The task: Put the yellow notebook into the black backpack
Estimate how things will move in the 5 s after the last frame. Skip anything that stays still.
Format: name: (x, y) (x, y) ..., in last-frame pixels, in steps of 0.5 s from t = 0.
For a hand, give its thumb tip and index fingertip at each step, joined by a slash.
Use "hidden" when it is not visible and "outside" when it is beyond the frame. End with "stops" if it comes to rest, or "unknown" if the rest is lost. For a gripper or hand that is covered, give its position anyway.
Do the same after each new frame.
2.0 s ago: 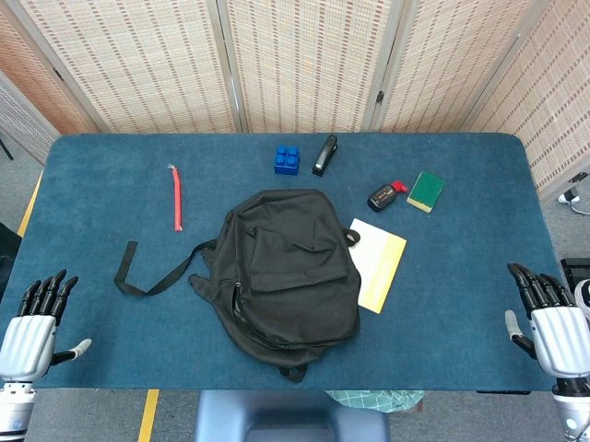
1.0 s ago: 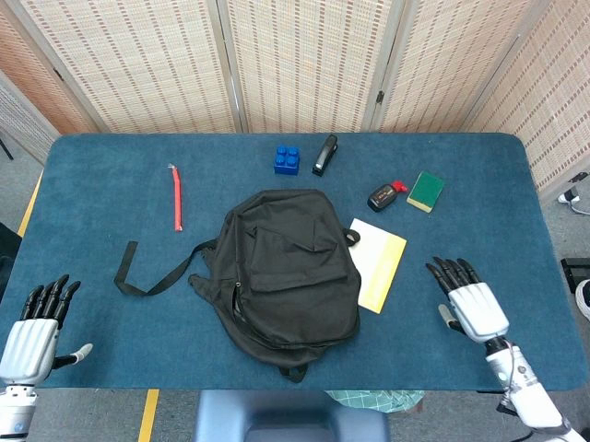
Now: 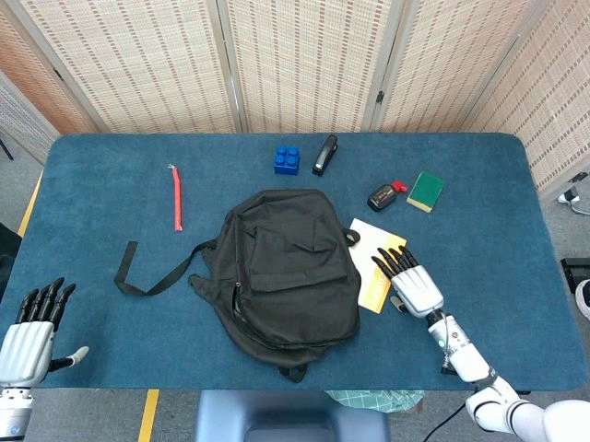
yellow and white notebook: (371, 265) (371, 265) (371, 265) (369, 264) (362, 259) (356, 254) (354, 252) (355, 250) (367, 250) (396, 246) (433, 236)
left robot hand: (88, 349)/(74, 285) (88, 349)/(74, 285) (87, 350)/(75, 287) (86, 350)/(73, 287) (86, 351)/(72, 288) (86, 352)/(72, 290) (86, 353)/(73, 290) (86, 352)/(73, 290) (90, 350)/(78, 287) (118, 345)/(118, 284) (175, 343)/(199, 286)
right robot hand: (392, 298)/(372, 258) (390, 294)/(371, 256) (388, 291)/(368, 257) (386, 290)/(365, 255) (378, 284)/(359, 250) (373, 278)/(358, 255) (372, 275)/(362, 259) (376, 273)/(369, 263) (391, 271)/(386, 261) (423, 267)/(419, 253) (467, 266)/(465, 243)

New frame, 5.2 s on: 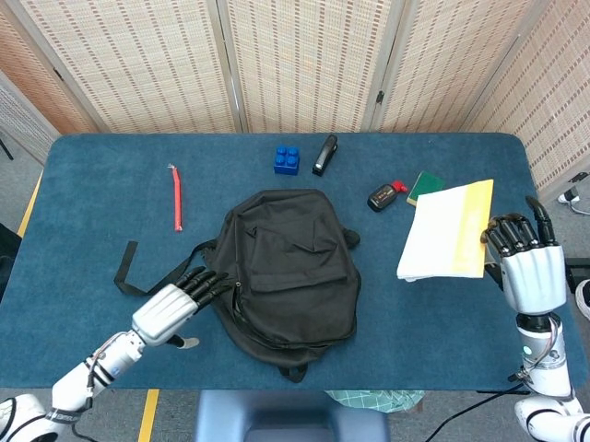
yellow and white notebook: (448, 232) (449, 239) (453, 240) (454, 241) (454, 242) (448, 247) (414, 273) (346, 314) (298, 321) (292, 304) (288, 297)
left robot hand: (197, 342)/(231, 286) (245, 345)/(279, 299) (256, 342)/(280, 300) (265, 334)/(282, 289) (272, 326)/(281, 296) (269, 314)/(274, 291) (262, 284)/(263, 262) (251, 247)/(246, 232) (250, 239)/(243, 227) (248, 240)/(241, 228) (245, 242)/(239, 230)
right robot hand: (485, 265)/(483, 239) (487, 268)/(485, 243) (490, 269)/(489, 245) (490, 270)/(489, 246) (490, 271)/(489, 247) (489, 277)/(487, 253) (464, 294)/(457, 275) (393, 320)/(384, 304) (337, 321)/(331, 306) (327, 310)/(322, 295) (321, 307)/(313, 293)

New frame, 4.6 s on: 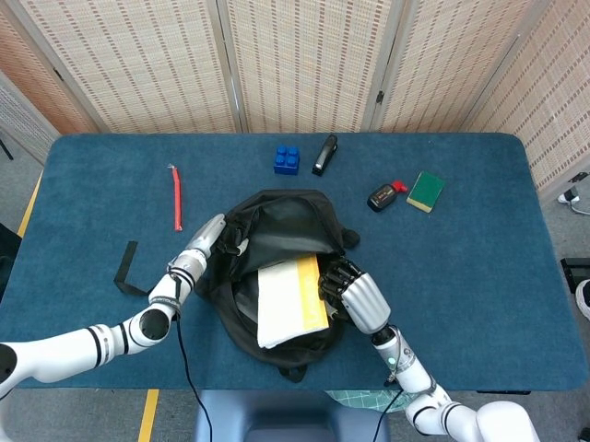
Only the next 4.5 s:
yellow and white notebook: (291, 300) (287, 296) (284, 291) (276, 287) (278, 288) (284, 287) (285, 289) (286, 291) (289, 296) hidden
left robot hand: (247, 240)/(241, 228) (245, 243)/(239, 231) (244, 245)/(238, 233) (244, 246)/(238, 233) (244, 246)/(238, 233) (245, 247)/(239, 234) (246, 254)/(239, 239) (243, 265)/(239, 248) (223, 274)/(226, 243) (227, 312)/(234, 251)
right robot hand: (326, 308)/(321, 293) (320, 307)/(311, 294) (315, 301)/(304, 286) (305, 300)/(294, 286) (306, 299)/(295, 286) (314, 295)/(294, 271) (330, 301)/(309, 274) (378, 316)/(354, 285) (416, 305)/(396, 268) (423, 299)/(407, 263)

